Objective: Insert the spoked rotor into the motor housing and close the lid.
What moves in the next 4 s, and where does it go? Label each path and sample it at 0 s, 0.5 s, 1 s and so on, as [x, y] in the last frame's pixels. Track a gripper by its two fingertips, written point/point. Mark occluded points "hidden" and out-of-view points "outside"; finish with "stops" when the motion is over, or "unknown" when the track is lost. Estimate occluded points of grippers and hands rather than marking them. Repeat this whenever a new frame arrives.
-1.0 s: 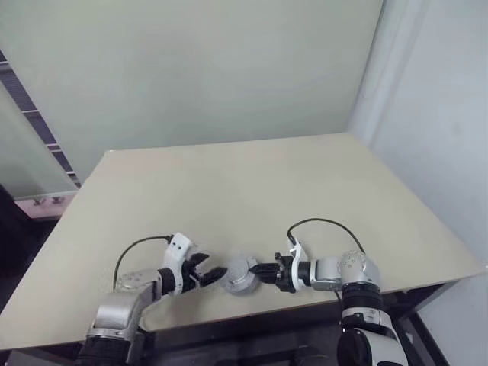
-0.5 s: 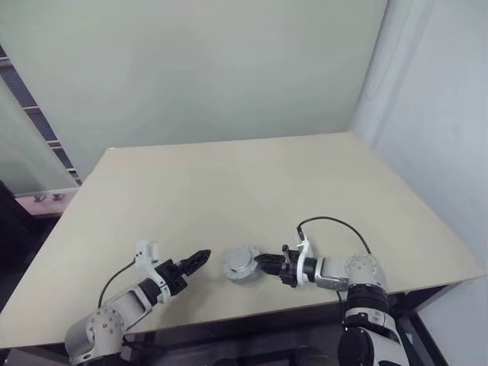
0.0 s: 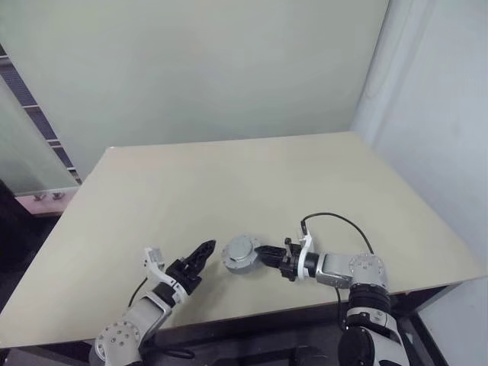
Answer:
round grey motor housing: [242, 254] [239, 249] [236, 246] [233, 239] [224, 233] [190, 221] [179, 237] [168, 247] [168, 247]
left gripper: [215, 240]/[210, 249] [231, 240]/[226, 252] [230, 238]/[227, 249] [225, 230]/[223, 242] [218, 223]/[216, 235] [190, 211]/[187, 223] [183, 226]/[178, 236] [164, 233]/[162, 245] [203, 245]/[181, 237]
right gripper: [255, 249]/[257, 257] [250, 246]/[253, 253] [246, 242]/[249, 251] [237, 234]/[242, 245] [231, 236]/[240, 238] [230, 254]/[249, 230] [233, 255]/[251, 231] [234, 256]/[252, 232] [268, 245]/[287, 225]

